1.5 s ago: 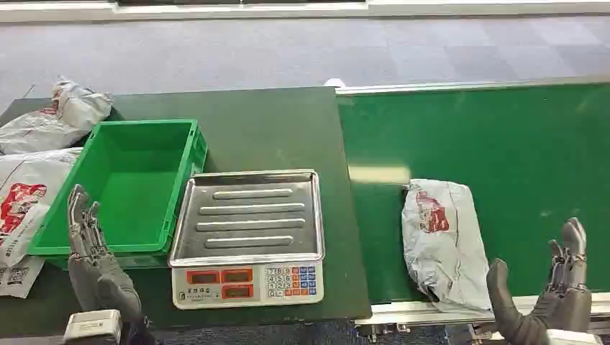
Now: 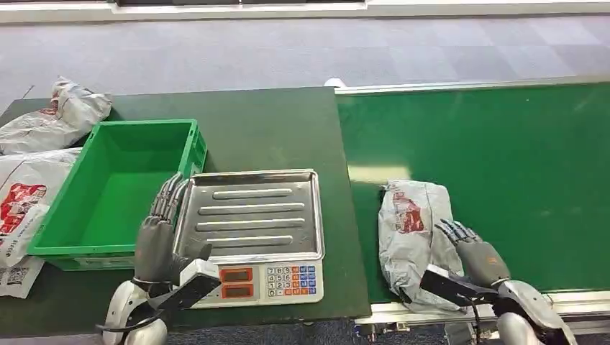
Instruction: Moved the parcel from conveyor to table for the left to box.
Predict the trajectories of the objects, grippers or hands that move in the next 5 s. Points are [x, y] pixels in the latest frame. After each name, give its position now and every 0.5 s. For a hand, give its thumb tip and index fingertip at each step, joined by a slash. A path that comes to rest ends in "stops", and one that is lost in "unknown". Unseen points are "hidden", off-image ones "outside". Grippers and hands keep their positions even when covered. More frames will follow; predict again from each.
white plastic parcel with red print: [419, 245] [417, 247] [416, 248] [414, 250] [425, 218] [437, 186] [382, 181] [310, 183] [237, 185] [223, 188] [217, 190]
left robot hand: [208, 246]/[186, 180] [211, 247]/[191, 181] [215, 248]/[197, 182] [218, 249]/[202, 183] [217, 251]/[200, 183] [216, 253]/[199, 183] [205, 250]/[185, 179] [193, 245]/[168, 174] [181, 240]/[151, 170] [176, 239]/[146, 167] [173, 240]/[142, 168]
right robot hand: [431, 271]/[437, 225] [415, 267]/[422, 229] [399, 264]/[407, 234] [383, 261]/[393, 238] [390, 233]/[400, 208] [397, 204]/[407, 178] [350, 193]/[356, 170] [289, 187]/[291, 167] [228, 180]/[225, 164] [218, 184]/[213, 170] [234, 180]/[228, 153]

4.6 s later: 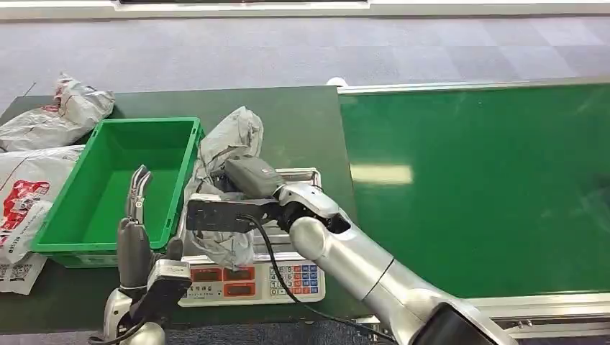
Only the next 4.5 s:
white plastic parcel with red print: [223, 189] [215, 191] [195, 204] [198, 200] [195, 180] [185, 156] [173, 154] [97, 129] [69, 171] [83, 203]
larger white plastic parcel with red print: hidden [609, 191] [607, 200] [605, 206] [604, 212] [601, 217] [598, 221] [595, 225] [592, 228] [589, 230]
left robot hand: [175, 239]/[146, 167] [173, 240]/[141, 169] [178, 247]/[148, 174] [205, 237]/[181, 173] [217, 198]/[213, 152] [197, 175]/[204, 144] [184, 168]/[191, 141] [113, 146]/[122, 114] [88, 182]/[97, 151] [104, 200]/[108, 150]
right robot hand: [219, 185]/[213, 172] [238, 178]/[232, 149] [250, 151]/[253, 110] [319, 109]/[327, 69] [386, 240]/[389, 190] [421, 290]/[423, 232] [428, 301]/[429, 238] [429, 303]/[432, 240] stops

